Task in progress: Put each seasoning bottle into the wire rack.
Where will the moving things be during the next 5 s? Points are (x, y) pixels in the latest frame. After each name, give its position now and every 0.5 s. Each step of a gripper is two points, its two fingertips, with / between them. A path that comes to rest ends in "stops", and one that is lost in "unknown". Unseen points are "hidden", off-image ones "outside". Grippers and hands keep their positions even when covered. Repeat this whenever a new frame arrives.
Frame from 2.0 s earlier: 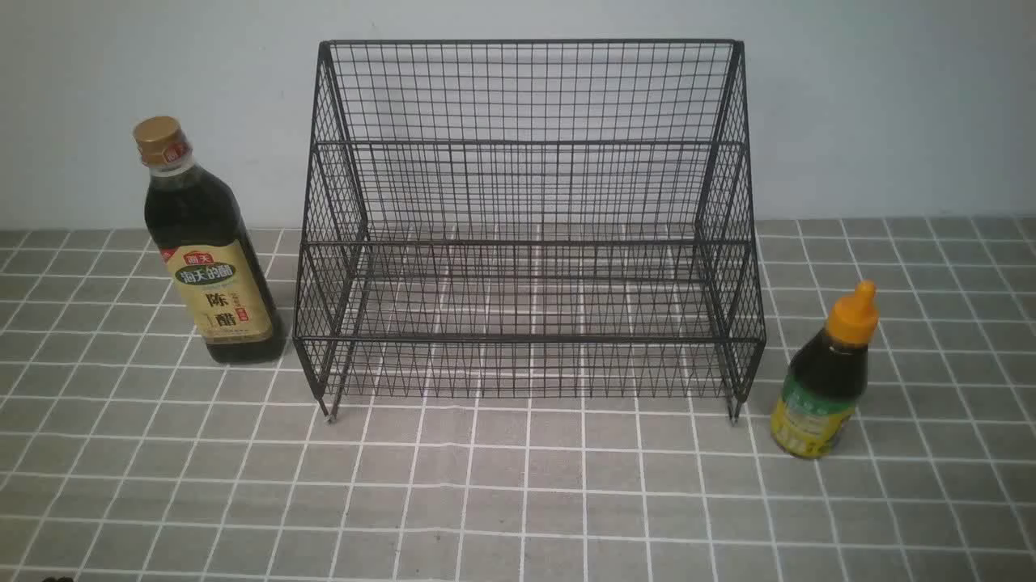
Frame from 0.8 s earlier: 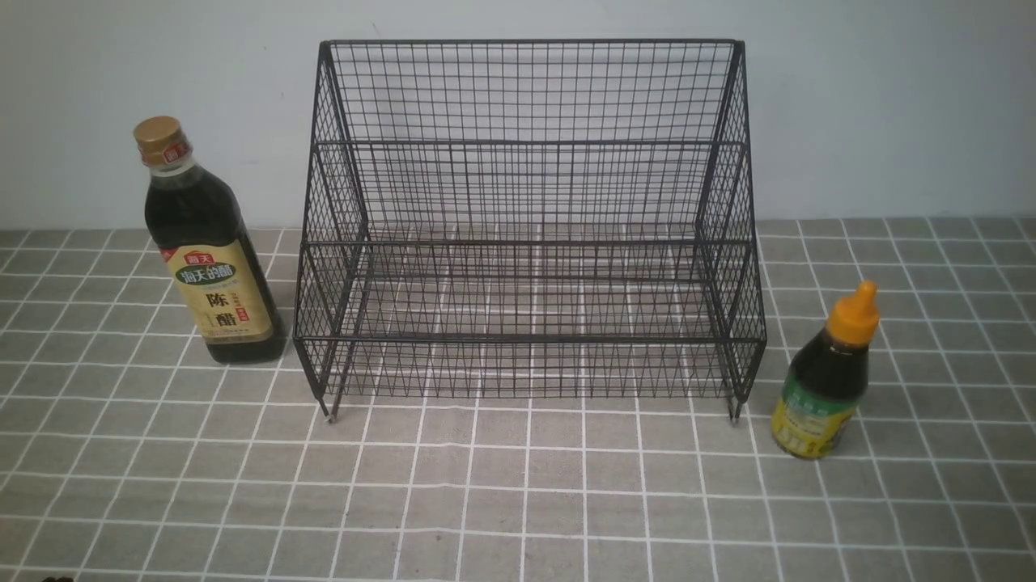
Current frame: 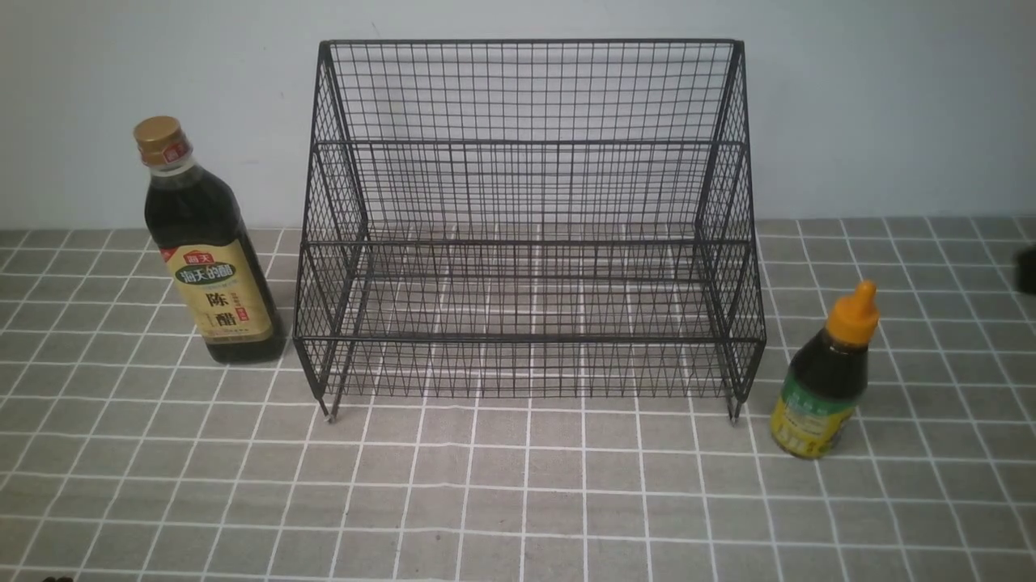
small sauce bottle with orange cap: (824, 378) (824, 378) (838, 375) (849, 266) (793, 142) (687, 221) (647, 279) (649, 298) stops
robot's right gripper: outside (848, 273)/(905, 266) (821, 342)/(867, 335) (880, 199)/(927, 189) (745, 53)/(791, 36) (643, 169)/(681, 154) (635, 257)/(672, 244) (628, 260)/(677, 245) (764, 51)/(836, 30) outside outside

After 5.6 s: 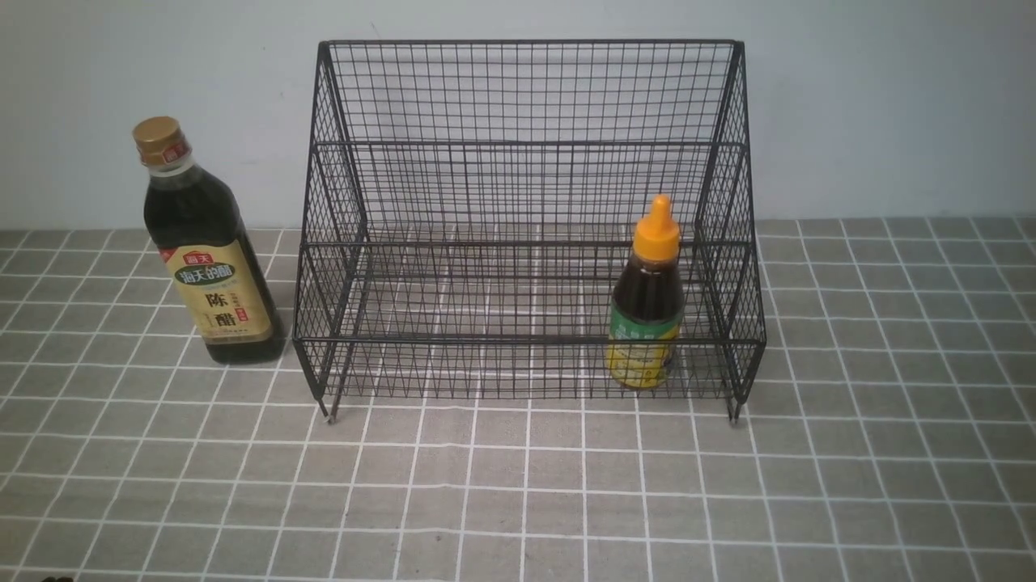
tall vinegar bottle with tan cap: (209, 247) (209, 247) (209, 247) (209, 247) (209, 247) (209, 247) (209, 247) (209, 247) (209, 247) (203, 241) (172, 207)
robot's left gripper: outside outside outside outside outside outside outside outside (63, 28)/(145, 16) (123, 99)/(186, 91) (94, 22)/(148, 29)

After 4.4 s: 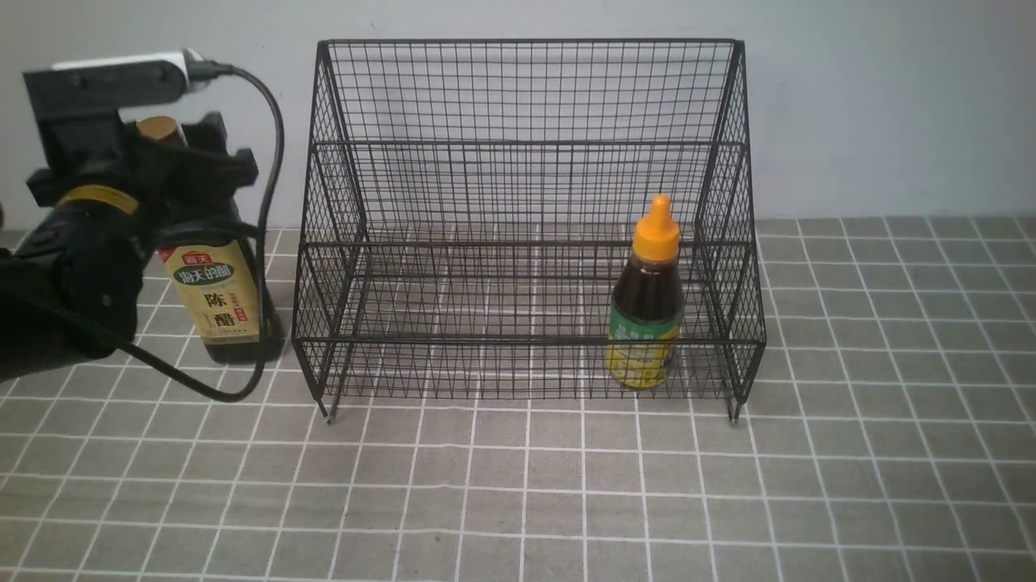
tall vinegar bottle with tan cap: (209, 247) (178, 214) (187, 81) (305, 70) (360, 146) (388, 179) (405, 198) stops
robot's left gripper: (113, 92)/(185, 82) (133, 76)/(182, 80) outside outside outside (352, 14)/(395, 15) (350, 2)/(402, 7) outside (246, 11)/(248, 11) (95, 337)/(95, 337) outside

